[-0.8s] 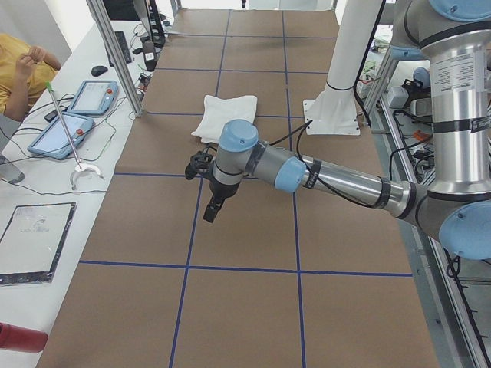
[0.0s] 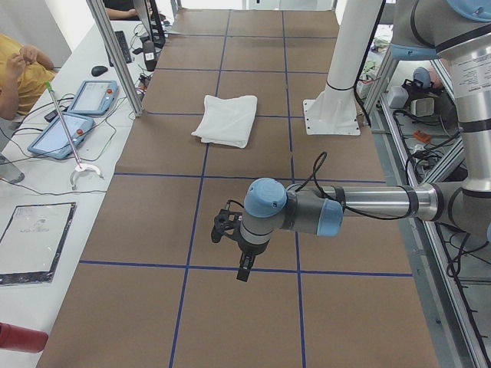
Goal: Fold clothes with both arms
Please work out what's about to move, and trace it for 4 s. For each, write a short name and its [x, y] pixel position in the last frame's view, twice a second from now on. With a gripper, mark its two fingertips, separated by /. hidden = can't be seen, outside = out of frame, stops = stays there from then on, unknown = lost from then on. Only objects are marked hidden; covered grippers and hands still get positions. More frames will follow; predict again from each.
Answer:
robot's left gripper: [244, 276]/[252, 248] [250, 272]/[256, 244] [237, 267]/[246, 240] [232, 265]/[242, 238] [232, 264]/[242, 237] [232, 264]/[242, 237] [233, 265]/[242, 238] stops

